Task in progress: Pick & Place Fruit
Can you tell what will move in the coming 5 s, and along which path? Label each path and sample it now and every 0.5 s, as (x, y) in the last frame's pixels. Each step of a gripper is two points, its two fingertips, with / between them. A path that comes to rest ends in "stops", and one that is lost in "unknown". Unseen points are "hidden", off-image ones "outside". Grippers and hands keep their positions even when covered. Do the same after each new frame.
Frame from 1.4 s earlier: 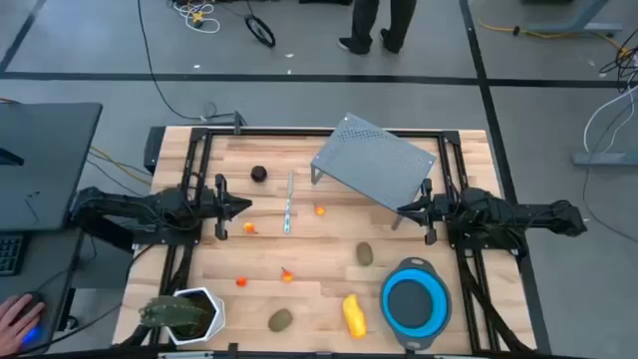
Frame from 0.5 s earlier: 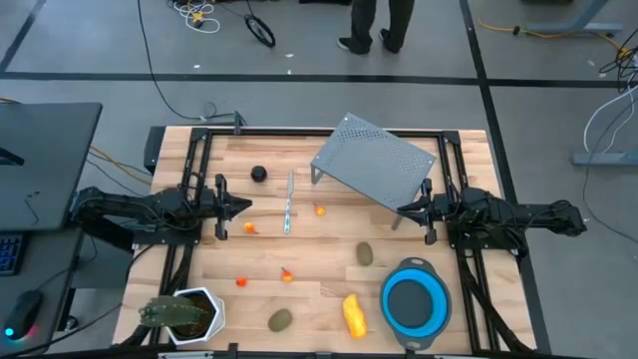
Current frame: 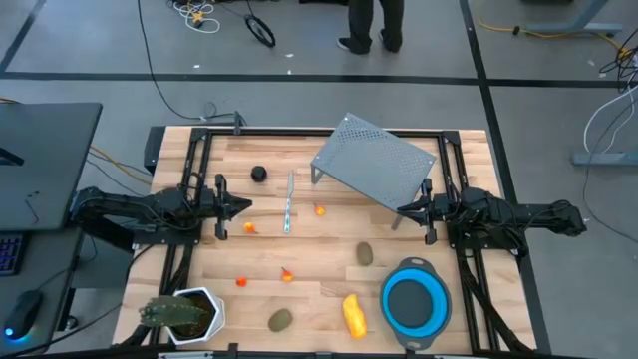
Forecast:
robot's left gripper: (252, 202)/(252, 203) (252, 202)/(252, 203) (252, 202)/(252, 203) (252, 202)/(252, 203) (252, 201)/(252, 203) (250, 206)/(250, 208) (249, 198)/(249, 200) (246, 188)/(246, 190) (236, 174)/(237, 176) stops
robot's right gripper: (397, 212)/(397, 209) (397, 212)/(397, 209) (397, 212)/(397, 209) (397, 212)/(397, 209) (397, 212)/(397, 209) (397, 208)/(397, 205) (402, 207)/(401, 205) (406, 197)/(406, 194) (394, 208)/(393, 202) (390, 268)/(389, 255) (387, 309)/(393, 299)

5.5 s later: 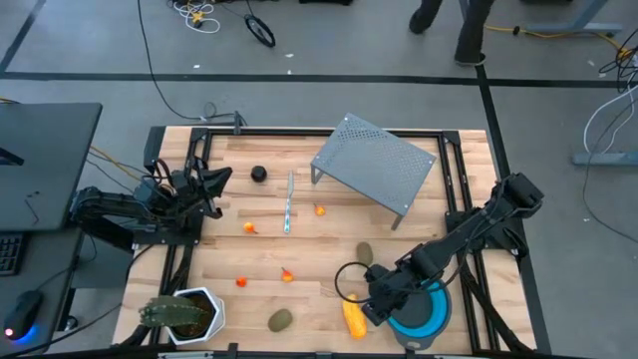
blue and gray colander: (416, 304) (416, 304) (416, 304) (416, 304) (416, 304) (416, 304) (416, 304) (416, 304) (413, 307) (410, 309) (395, 300)
robot's left gripper: (231, 168)/(232, 170) (223, 159)/(223, 161) (220, 158)/(221, 159) (222, 159)/(223, 160) (225, 162)/(226, 163) (225, 162)/(226, 163) (227, 162)/(228, 164) stops
robot's right gripper: (376, 319)/(385, 311) (394, 320)/(403, 312) (420, 284)/(428, 274) (429, 281)/(438, 271) (429, 282)/(438, 271) (431, 283)/(444, 269) (428, 288)/(441, 275) (427, 288)/(438, 277) (428, 290)/(433, 284) (425, 288)/(426, 286) (411, 276)/(412, 275)

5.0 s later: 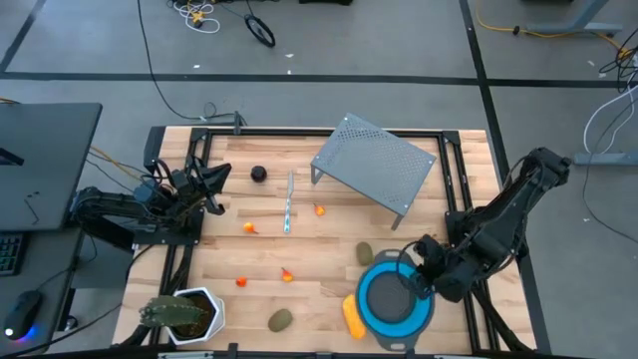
blue and gray colander: (395, 300) (358, 238) (358, 184) (380, 166) (392, 164) (396, 164) stops
robot's right gripper: (411, 276)/(412, 275) (381, 220)/(382, 219) (380, 170)/(382, 170) (407, 161)/(408, 161) (415, 157)/(417, 157) (420, 158)/(422, 158) (420, 164)/(421, 164) (421, 160)/(428, 159) (419, 157)/(431, 155) (421, 138)/(433, 135) (381, 157)/(386, 146)

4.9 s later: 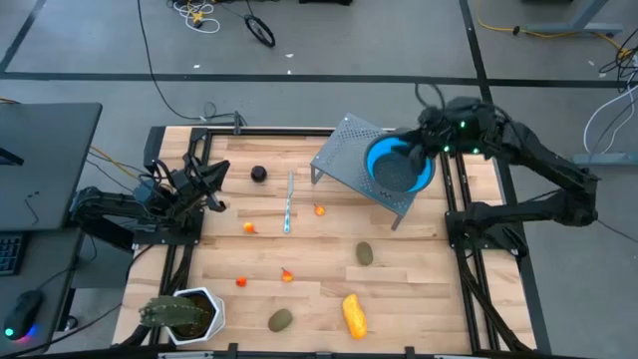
robot's left gripper: (229, 161)/(229, 163) (234, 165)/(235, 166) (239, 162)/(240, 164) (262, 175)/(267, 182) (271, 195)/(275, 206) (275, 186)/(279, 198) (280, 195)/(283, 207) (279, 197)/(281, 209) (281, 202)/(282, 214) stops
robot's right gripper: (391, 149)/(397, 140) (356, 179)/(361, 164) (345, 186)/(350, 170) (343, 191)/(348, 175) (334, 245)/(331, 228) (336, 263)/(337, 243) (353, 279)/(359, 261) (366, 266)/(377, 249) (361, 256)/(374, 242) (360, 254)/(375, 241) (365, 258)/(376, 248)

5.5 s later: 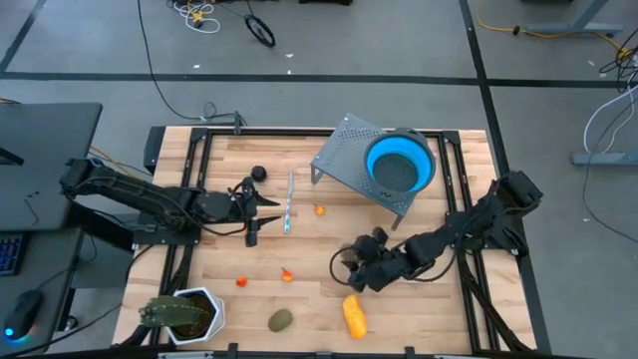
brown kiwi: (349, 254) (369, 203) (387, 163) (395, 165) (407, 173) stops
yellow mango: (354, 316) (354, 316) (354, 316) (354, 316) (354, 316) (354, 316) (354, 316) (354, 316) (356, 317) (361, 320) (367, 323)
robot's left gripper: (280, 205)/(281, 216) (280, 207)/(281, 218) (280, 207)/(281, 218) (280, 207)/(281, 219) (281, 208)/(281, 220) (281, 208)/(281, 220) (282, 202)/(283, 215) (285, 193)/(286, 205) (285, 197)/(285, 208) (280, 202)/(281, 213) (280, 205)/(281, 216)
robot's right gripper: (342, 261)/(350, 248) (354, 192)/(368, 179) (378, 167)/(394, 156) (376, 168)/(395, 154) (347, 230)/(354, 208) (351, 292)/(359, 275) (345, 311)/(357, 298) (346, 309)/(361, 298) (347, 308)/(362, 296) (348, 313)/(361, 298) (358, 316)/(371, 302)

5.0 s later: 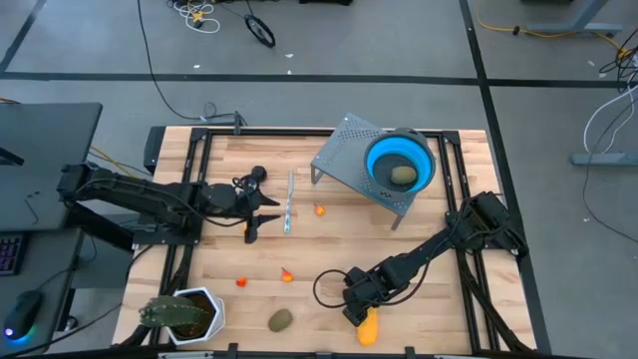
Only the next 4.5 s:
yellow mango: (367, 323) (369, 323) (370, 323) (370, 323) (370, 323) (370, 323) (367, 320) (363, 316) (361, 313) (360, 311)
robot's left gripper: (280, 205)/(281, 216) (281, 204)/(281, 216) (280, 212)/(280, 223) (278, 215)/(279, 226) (276, 212)/(278, 222) (272, 205)/(276, 213) (269, 205)/(274, 212) (280, 212)/(285, 220) (284, 218)/(289, 225) (285, 217)/(290, 224)
robot's right gripper: (358, 316)/(371, 302) (347, 293)/(357, 277) (325, 272)/(330, 252) (356, 314)/(350, 294) (375, 321)/(365, 302) (377, 327)/(364, 303) (380, 327)/(366, 302) (372, 330)/(358, 307) (368, 327)/(357, 307) (361, 321)/(355, 305)

